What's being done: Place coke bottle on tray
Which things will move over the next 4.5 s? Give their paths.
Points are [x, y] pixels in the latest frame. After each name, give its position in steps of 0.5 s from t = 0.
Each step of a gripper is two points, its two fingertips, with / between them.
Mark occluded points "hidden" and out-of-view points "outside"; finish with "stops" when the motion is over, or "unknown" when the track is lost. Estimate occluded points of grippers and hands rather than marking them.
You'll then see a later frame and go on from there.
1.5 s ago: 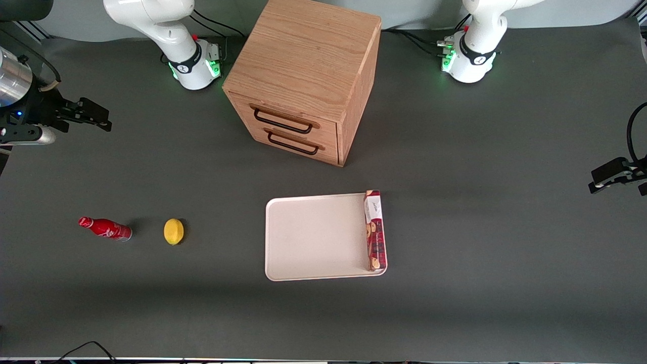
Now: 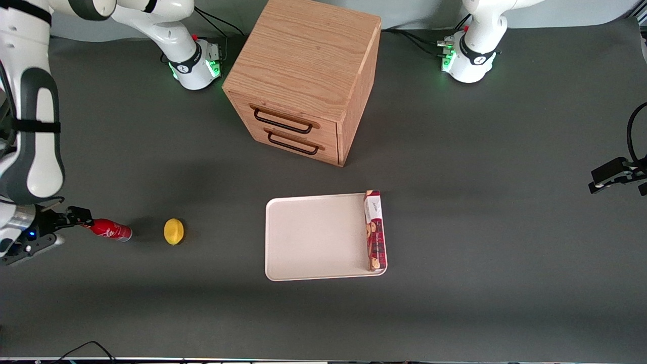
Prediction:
red coke bottle: [107, 229] [107, 229] [107, 229] [104, 227] [125, 222] [189, 220] [254, 217] [276, 219] [277, 222] [277, 226]
left gripper: [88, 226]/[91, 218] [92, 227]/[98, 219] [93, 228]/[100, 220] [85, 226]/[91, 219] [107, 222]/[113, 215] [176, 220]/[183, 213] [246, 219]/[254, 211] [254, 204]/[261, 196] [229, 181]/[236, 173] [204, 159]/[210, 151]

